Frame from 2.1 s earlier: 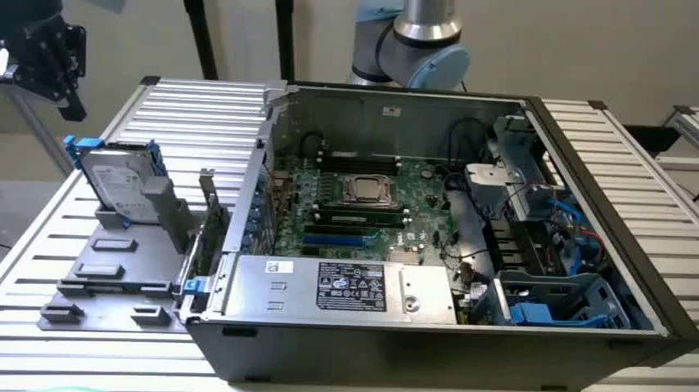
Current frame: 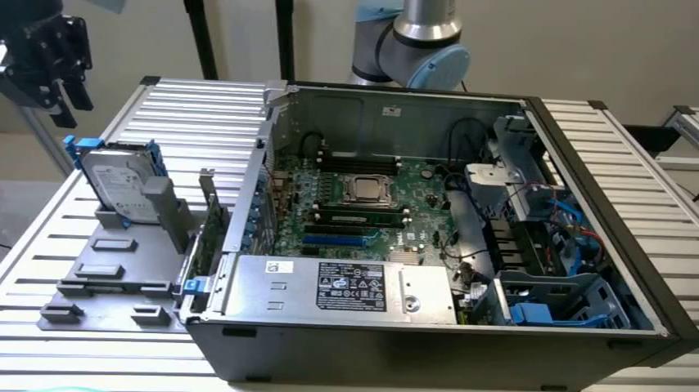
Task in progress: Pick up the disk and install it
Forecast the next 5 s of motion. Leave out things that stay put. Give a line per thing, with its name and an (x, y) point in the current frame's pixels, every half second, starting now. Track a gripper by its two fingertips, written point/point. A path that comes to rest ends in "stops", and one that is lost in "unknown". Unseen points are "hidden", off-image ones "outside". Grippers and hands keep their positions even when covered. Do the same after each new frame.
gripper: (83, 111)/(70, 125) (87, 107)/(66, 129) (89, 112)/(68, 135) (92, 117)/(71, 141) (93, 123)/(74, 146) (96, 128)/(78, 151) (97, 133)/(80, 156) (100, 138)/(83, 161) (103, 143)/(86, 166) (105, 148)/(89, 171) (106, 152)/(89, 175)

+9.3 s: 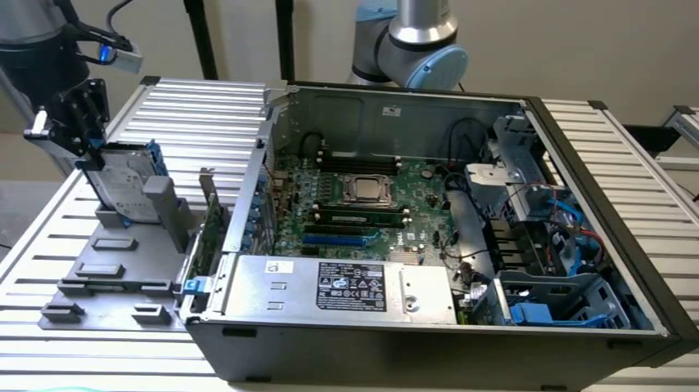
hard disk in blue caddy: (127, 184) (127, 184) (127, 184) (127, 184) (126, 183) (126, 180) (125, 176) (124, 173) (121, 167) (116, 156) (116, 141)
gripper: (103, 159)/(96, 169) (103, 159)/(96, 169) (103, 159)/(96, 170) (103, 159)/(96, 170) (103, 159)/(96, 170) (103, 159)/(96, 170) (101, 156)/(94, 167) (98, 149)/(90, 159) (93, 138)/(85, 149) (87, 125)/(79, 135) (85, 110)/(75, 120)

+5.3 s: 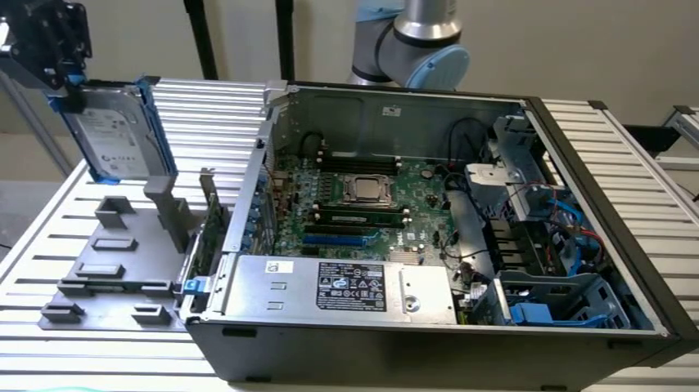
hard disk in blue caddy: (116, 133) (124, 118) (133, 104) (141, 89) (156, 78) (173, 69) (189, 59) (209, 56) (230, 56) (252, 56) (274, 57)
gripper: (86, 101)/(76, 111) (90, 84)/(80, 94) (100, 67)/(90, 77) (111, 50)/(101, 59) (122, 31)/(112, 40) (134, 11)/(125, 19) (153, 3)/(144, 11) (175, 2)/(168, 11) (198, 3)/(191, 12) (221, 4)/(215, 13) (244, 6)/(239, 15)

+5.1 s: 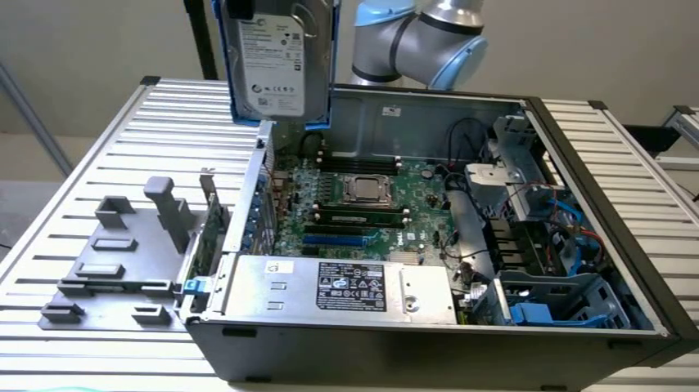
hard disk in blue caddy: (278, 57) (303, 60) (326, 63) (350, 66) (374, 69) (398, 72) (421, 77) (442, 82) (460, 86) (475, 93) (488, 102)
gripper: (248, 7)/(244, 16) (272, 9)/(269, 19) (295, 12)/(294, 22) (320, 15)/(320, 25) (345, 18)/(346, 29) (369, 23)/(371, 34) (391, 27)/(395, 39) (412, 32)/(417, 44) (431, 38)/(436, 50) (448, 44)/(455, 57) (462, 52)/(469, 66)

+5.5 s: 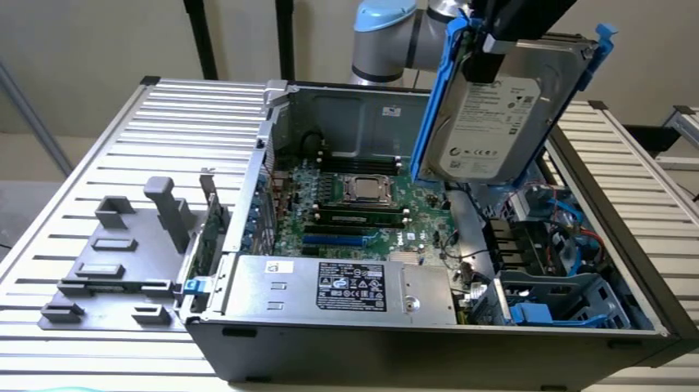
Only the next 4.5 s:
hard disk in blue caddy: (501, 110) (516, 121) (534, 131) (553, 140) (573, 151) (594, 161) (617, 171) (641, 183) (650, 197) (660, 211)
gripper: (472, 62)/(480, 77) (484, 72)/(494, 88) (503, 81)/(514, 98) (523, 90)/(535, 109) (543, 99)/(558, 119) (567, 108)/(583, 129) (593, 118)/(612, 140) (621, 130)/(642, 154) (639, 149)/(661, 174) (635, 160)/(656, 186)

